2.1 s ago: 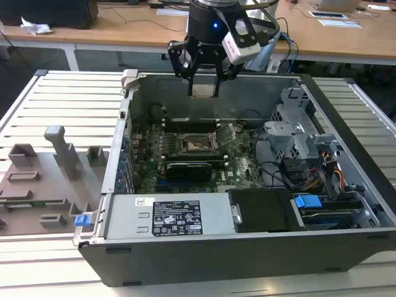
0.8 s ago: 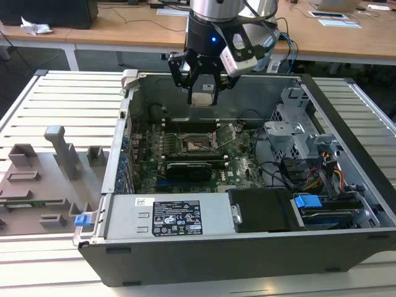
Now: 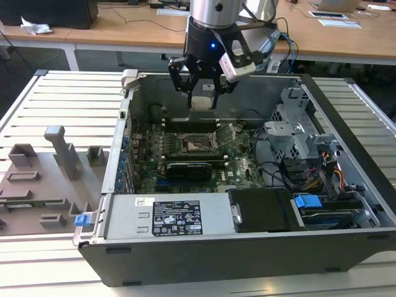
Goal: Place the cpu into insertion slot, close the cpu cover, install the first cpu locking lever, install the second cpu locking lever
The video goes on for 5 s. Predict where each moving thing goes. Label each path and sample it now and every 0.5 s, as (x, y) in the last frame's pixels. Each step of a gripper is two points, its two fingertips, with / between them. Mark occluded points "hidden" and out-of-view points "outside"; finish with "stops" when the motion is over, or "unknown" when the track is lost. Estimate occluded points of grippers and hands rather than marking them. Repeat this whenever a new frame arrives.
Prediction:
silver CPU chip: (201, 103) (201, 106) (201, 108) (200, 110) (200, 112) (200, 114) (200, 117) (200, 119) (199, 122) (199, 124) (199, 126)
gripper: (211, 108)/(191, 107) (211, 110)/(191, 110) (211, 112)/(191, 112) (211, 114)/(190, 113) (210, 116)/(190, 116) (210, 118)/(190, 117) (210, 120)/(190, 119) (209, 123)/(190, 122) (209, 125)/(190, 125) (209, 128)/(190, 128) (208, 130)/(189, 129)

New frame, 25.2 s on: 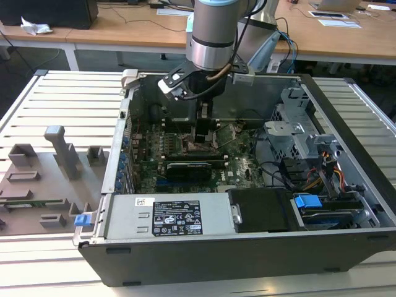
silver CPU chip: (200, 133) (200, 133) (200, 133) (200, 133) (200, 135) (200, 137) (200, 139) (199, 138) stops
gripper: (200, 142)/(200, 130) (201, 142)/(200, 130) (203, 142)/(199, 129) (203, 142)/(199, 130) (203, 143)/(199, 131) (202, 146)/(198, 134) (202, 147)/(198, 135) (200, 147)/(197, 134) (198, 148)/(196, 135) stops

